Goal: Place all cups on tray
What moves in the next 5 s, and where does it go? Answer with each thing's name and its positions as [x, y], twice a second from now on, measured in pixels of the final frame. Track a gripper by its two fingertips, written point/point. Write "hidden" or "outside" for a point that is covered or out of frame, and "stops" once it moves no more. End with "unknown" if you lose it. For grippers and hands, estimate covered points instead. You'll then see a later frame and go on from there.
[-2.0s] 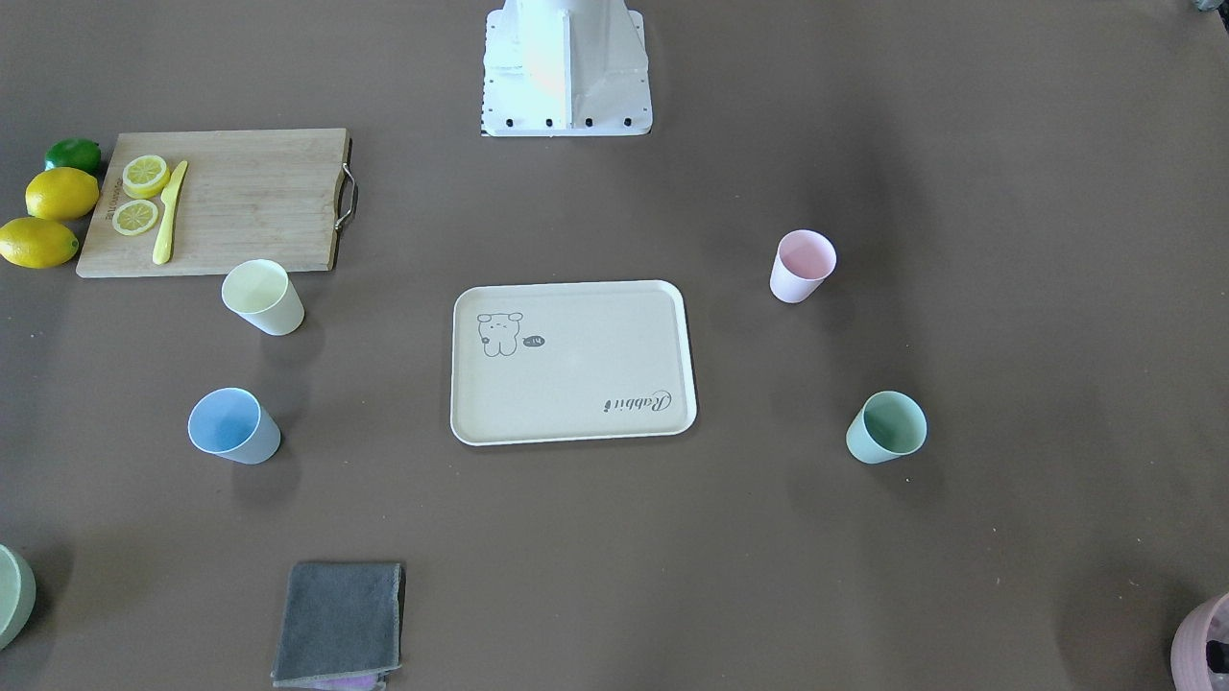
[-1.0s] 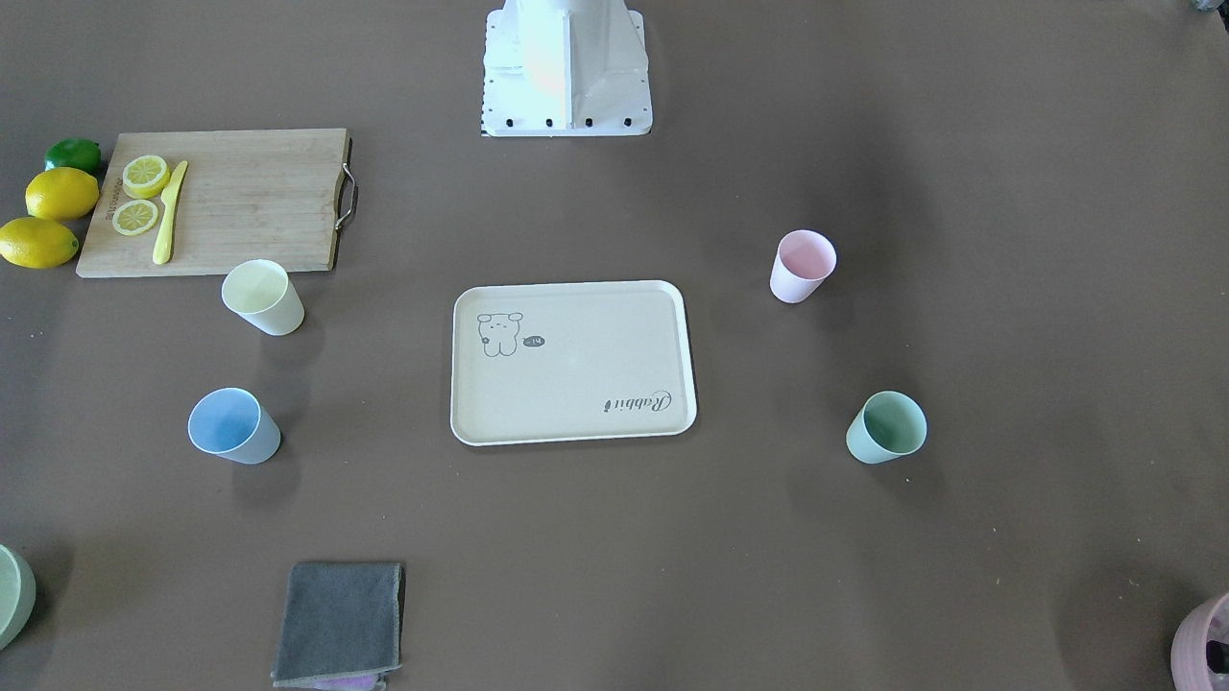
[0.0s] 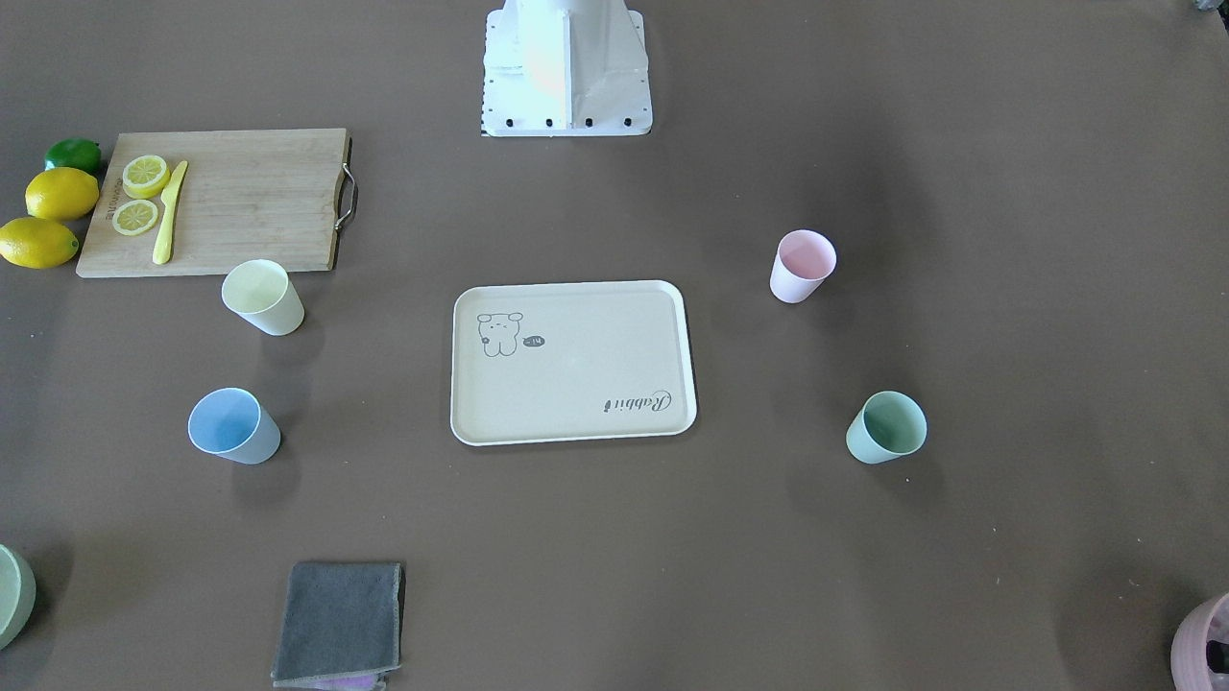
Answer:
pale yellow cup: [263, 298] [263, 298] [263, 298] [263, 298] [263, 298] [263, 298] [263, 298] [263, 298] [266, 296] [271, 294] [293, 293]
robot's left gripper: outside outside outside outside outside/[1204, 286] stops
robot's right gripper: outside outside outside outside outside [156, 287]/[83, 292] [245, 291]/[176, 293] [256, 291]/[187, 292] [266, 296]/[202, 296] [251, 300]/[240, 300] [263, 286]/[261, 286]

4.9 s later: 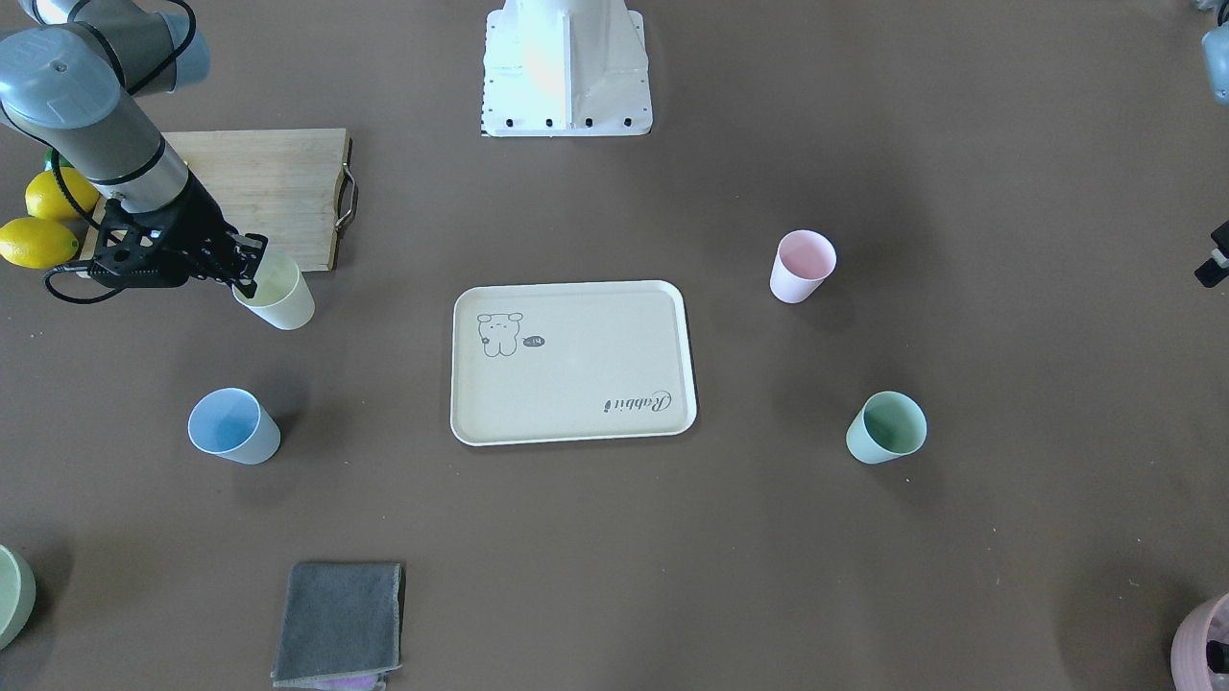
pale yellow cup: [275, 292] [357, 296] [439, 300] [499, 304] stops
robot's left gripper: outside/[1198, 281] outside/[1199, 280] outside/[1199, 280] outside/[1199, 281] outside/[1199, 281] outside/[1194, 285] [1136, 274]/[1075, 275] [950, 249]/[888, 253] [890, 247]/[829, 250] [863, 257]/[808, 261] [833, 270]/[818, 271]
robot's right gripper: [255, 289]/[253, 289] [335, 289]/[333, 289] [436, 305]/[433, 305] [474, 304]/[471, 304] [481, 308]/[479, 308] [494, 307]/[457, 305] [469, 307]/[395, 301] [372, 330]/[293, 326] [294, 348]/[211, 345] [256, 355]/[172, 352] [251, 355]/[167, 352]

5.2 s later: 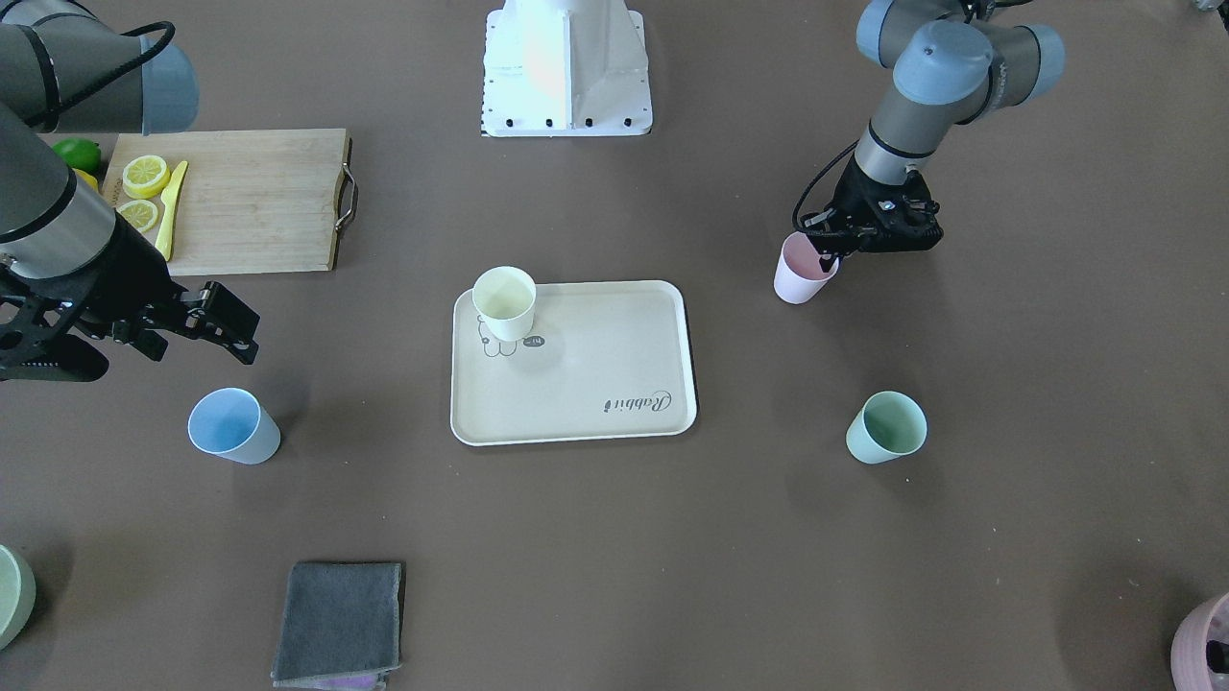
pink cup: [805, 269] [757, 275] [712, 282] [671, 292] [629, 303] stops
blue cup: [232, 426] [232, 426] [232, 426] [232, 426] [232, 426] [232, 426] [232, 426] [232, 426] [236, 426] [240, 426] [282, 421]
robot's left gripper: [825, 269]/[821, 269] [801, 264]/[799, 264] [705, 283]/[703, 284] [656, 287]/[654, 287] [651, 302]/[649, 303] [665, 302]/[637, 307] [689, 284]/[624, 292] [741, 275]/[671, 281] [765, 280]/[693, 286] stops
robot's right gripper: [250, 355]/[166, 353] [248, 355]/[164, 353] [245, 357]/[161, 353] [233, 358]/[150, 355] [228, 359]/[144, 355] [214, 363]/[130, 359] [162, 394]/[73, 394] [195, 416]/[114, 418] [234, 417]/[158, 418] [233, 431]/[188, 432] [214, 437]/[212, 437]

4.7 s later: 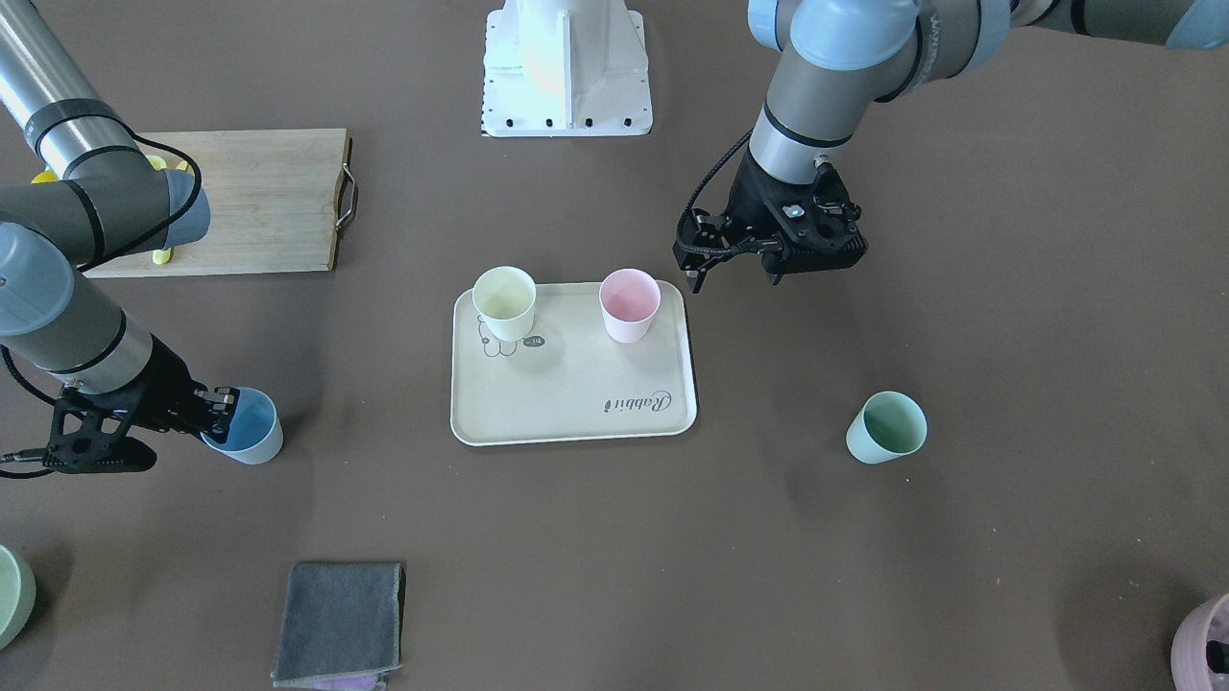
blue cup: [242, 426] [321, 415] [401, 404] [450, 395] [476, 388] [501, 381] stops
green cup: [885, 426] [885, 426] [885, 426] [885, 426] [885, 426] [885, 426] [885, 426] [885, 426] [885, 427] [883, 427] [829, 412]
robot's left gripper: [766, 282]/[694, 288] [773, 286]/[701, 293] [853, 313]/[776, 315] [959, 352]/[877, 352] [992, 367]/[908, 368] [993, 367]/[910, 369] [994, 384]/[913, 383] [987, 426]/[913, 421] [961, 424]/[890, 418] [926, 419]/[885, 416] [908, 427]/[906, 426]
robot's right gripper: [228, 435]/[210, 436] [215, 436]/[212, 436] [343, 417]/[340, 417] [465, 383]/[462, 383] [491, 375]/[488, 375] [488, 383]/[475, 381] [502, 390]/[437, 379] [482, 378]/[408, 365] [455, 371]/[378, 358] [431, 374]/[352, 361] [427, 372]/[347, 359]

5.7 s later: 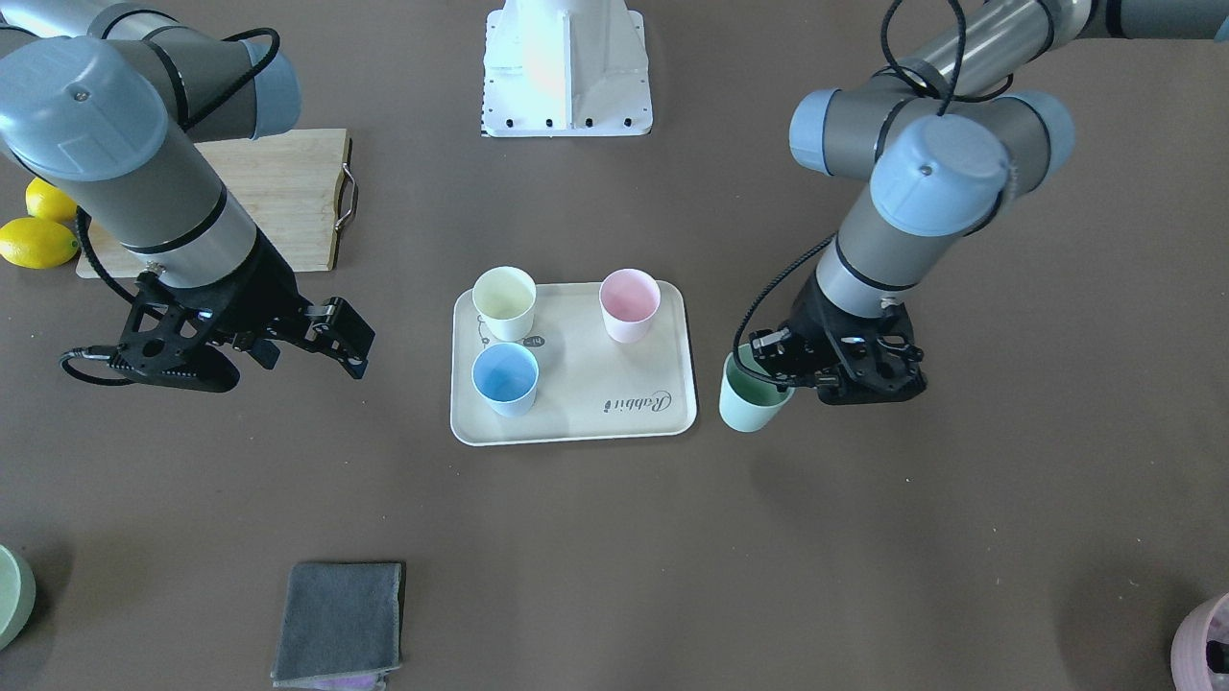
green cup: [755, 390] [712, 385] [670, 380] [640, 377] stops
robot's left gripper: [788, 387]/[786, 387] [682, 348]/[680, 348] [664, 364]/[662, 364] [668, 367]/[661, 369] [723, 371]/[654, 380] [916, 358]/[834, 358] [1196, 340]/[1110, 337] outside/[1213, 327] outside outside outside
robot's right gripper: [363, 369]/[282, 360] [340, 373]/[259, 365] [338, 373]/[257, 365] [339, 374]/[258, 365] [324, 377]/[243, 368] [190, 383]/[105, 379] outside outside outside stops

